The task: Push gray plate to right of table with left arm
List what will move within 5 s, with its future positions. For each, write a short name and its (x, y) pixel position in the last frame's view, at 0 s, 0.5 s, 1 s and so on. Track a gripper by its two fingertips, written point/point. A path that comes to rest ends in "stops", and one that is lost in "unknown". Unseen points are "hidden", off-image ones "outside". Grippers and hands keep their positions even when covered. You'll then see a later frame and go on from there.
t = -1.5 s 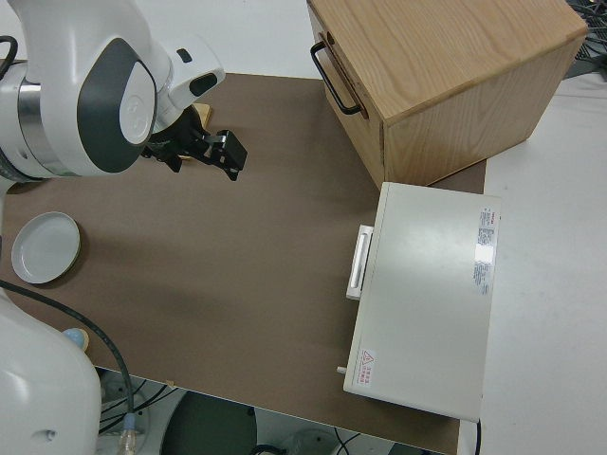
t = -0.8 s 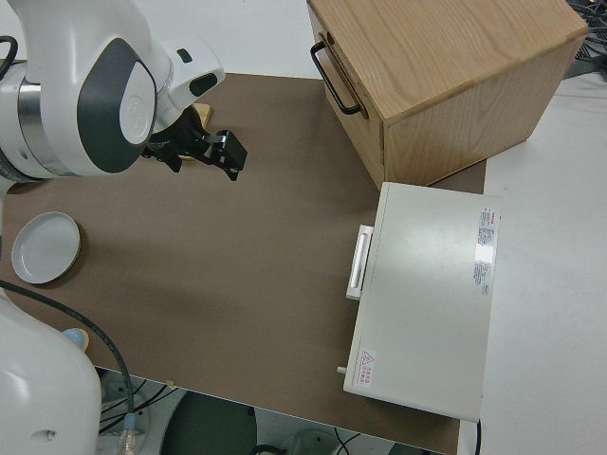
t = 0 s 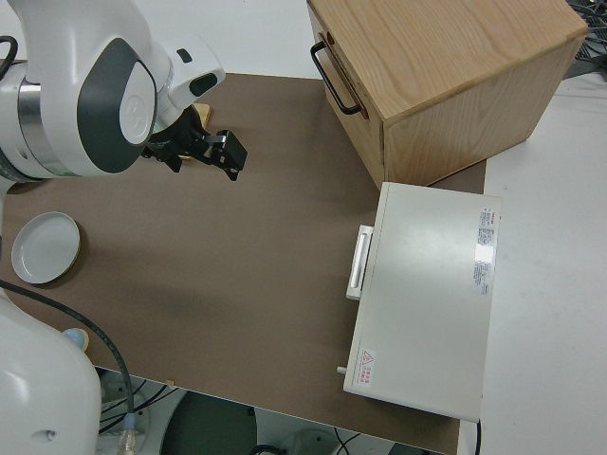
left gripper: outside outside outside outside outside outside (16, 238)/(0, 246) (19, 240)/(1, 247) (24, 245)/(3, 250) (29, 249)/(6, 253) (28, 250)/(12, 253)

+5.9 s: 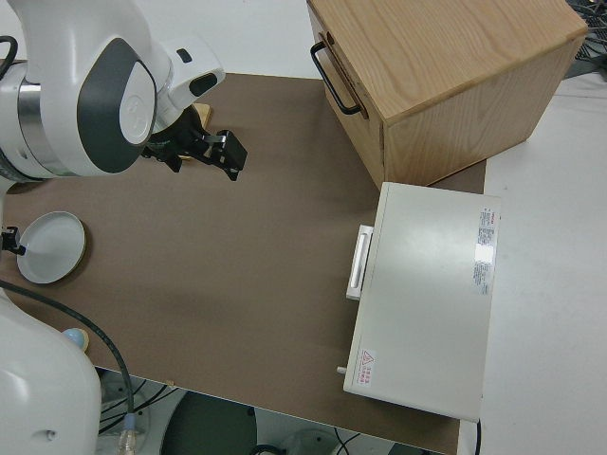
gray plate: (51, 247) (65, 250) (79, 252) (93, 254) (107, 255) (118, 256) (129, 257) (140, 260) (150, 265) (159, 269) (165, 270)
left gripper: (25, 250)/(23, 254) (38, 254)/(36, 258) (52, 257)/(50, 261) (66, 261)/(64, 265) (80, 264)/(78, 268) (90, 267)/(88, 270) (100, 269)/(98, 273) (110, 272)/(108, 275) (120, 275)/(118, 279) (129, 277)/(126, 280) (134, 276)/(132, 280)

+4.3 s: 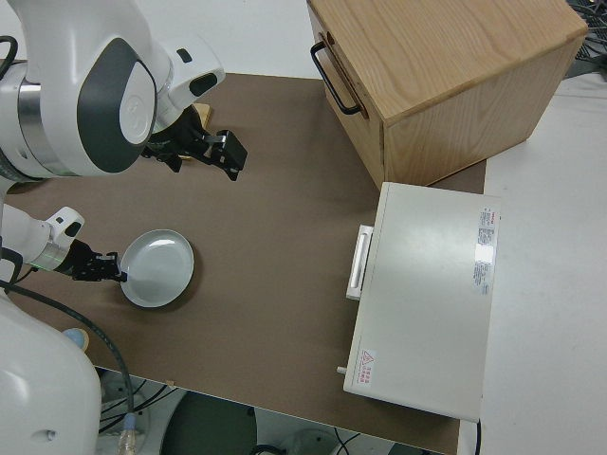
gray plate: (157, 268) (163, 269) (169, 271) (177, 271) (185, 271) stops
left gripper: (127, 277)/(124, 281) (133, 276)/(130, 280) (138, 276)/(136, 280) (145, 276)/(143, 279) (153, 275)/(151, 279) (160, 276)/(152, 279) (155, 272)/(138, 277) (145, 264)/(117, 273) (93, 232)/(64, 240) (31, 194)/(4, 199) outside

